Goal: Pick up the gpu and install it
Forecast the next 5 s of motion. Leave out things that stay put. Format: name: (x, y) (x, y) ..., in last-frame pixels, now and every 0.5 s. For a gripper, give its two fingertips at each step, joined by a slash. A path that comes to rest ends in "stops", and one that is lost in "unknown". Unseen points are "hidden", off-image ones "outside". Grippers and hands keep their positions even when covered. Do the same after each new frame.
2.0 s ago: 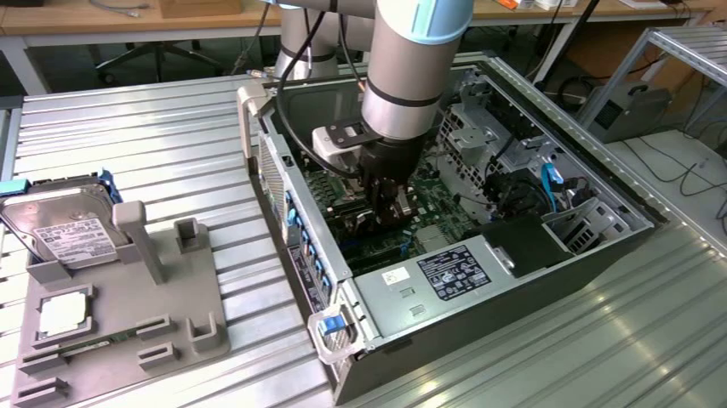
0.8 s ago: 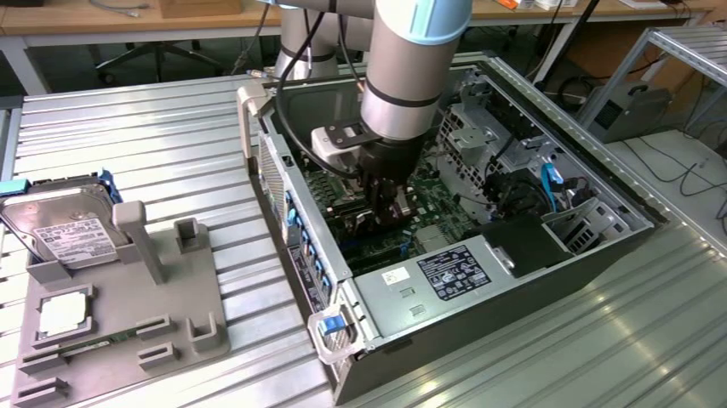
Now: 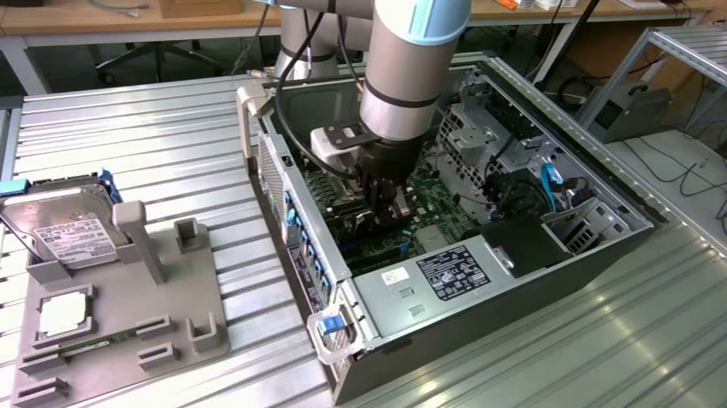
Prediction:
gripper: (368, 219)/(373, 228) (368, 219)/(373, 228) (367, 220)/(373, 229) (367, 220)/(373, 229) (367, 220)/(373, 229) (366, 216)/(374, 232) (363, 209)/(379, 238) (362, 205)/(380, 238) (365, 196)/(383, 229) (368, 183)/(387, 217) (371, 168)/(391, 202)

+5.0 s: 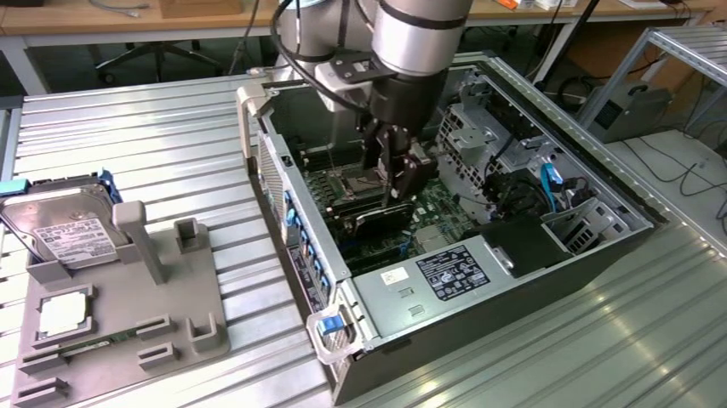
gripper: (371, 168)/(391, 202) (373, 154)/(395, 188) (377, 138)/(399, 172) (377, 138)/(399, 172) (377, 138)/(399, 172) (377, 138)/(399, 172) (380, 147)/(394, 167) (385, 154)/(389, 161) (387, 157)/(387, 157) (386, 159)/(387, 159) (385, 164)/(385, 165)

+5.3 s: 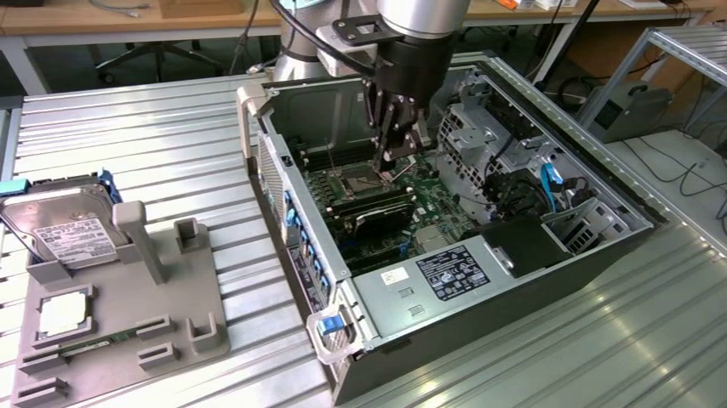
gripper: (384, 168)/(384, 168) (382, 175)/(382, 175) (381, 181)/(381, 181) (380, 183)/(380, 184) (379, 183)/(379, 184) (375, 185)/(376, 186) (374, 192)/(374, 192) (375, 194)/(375, 194) (374, 197)/(374, 198) (373, 201)/(374, 202) (372, 203)/(372, 203)

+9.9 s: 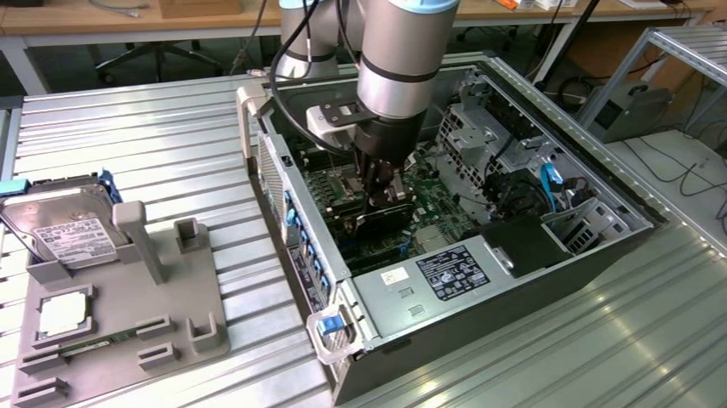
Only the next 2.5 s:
gripper: (370, 211)/(370, 211) (369, 210)/(370, 211) (372, 202)/(372, 202) (374, 192)/(374, 193) (377, 183)/(377, 183) (380, 170)/(380, 171)

